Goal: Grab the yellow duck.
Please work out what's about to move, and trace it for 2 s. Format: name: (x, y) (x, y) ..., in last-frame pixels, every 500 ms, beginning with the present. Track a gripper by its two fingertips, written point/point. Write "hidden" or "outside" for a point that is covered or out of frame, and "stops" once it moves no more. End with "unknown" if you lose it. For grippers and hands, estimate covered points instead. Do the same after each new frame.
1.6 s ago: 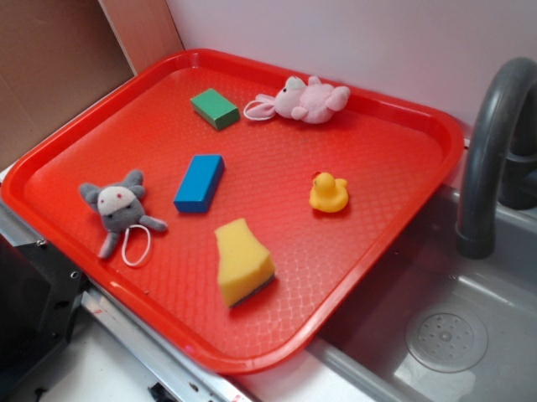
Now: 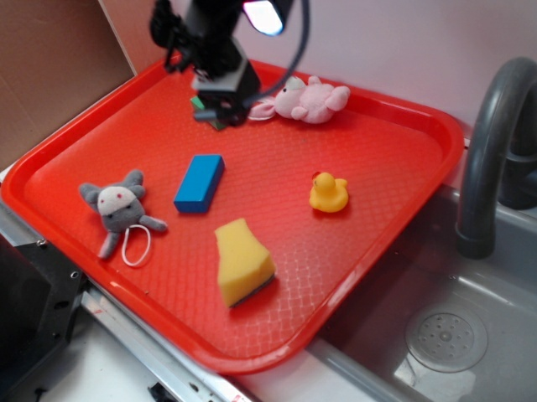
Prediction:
yellow rubber duck: (329, 193) (329, 193) (331, 192) (317, 170) (242, 86)
robot's right gripper: (284, 24)/(258, 93) (335, 127)/(304, 186) (348, 170)/(321, 222) (344, 163)/(330, 199) (259, 70)/(266, 104)

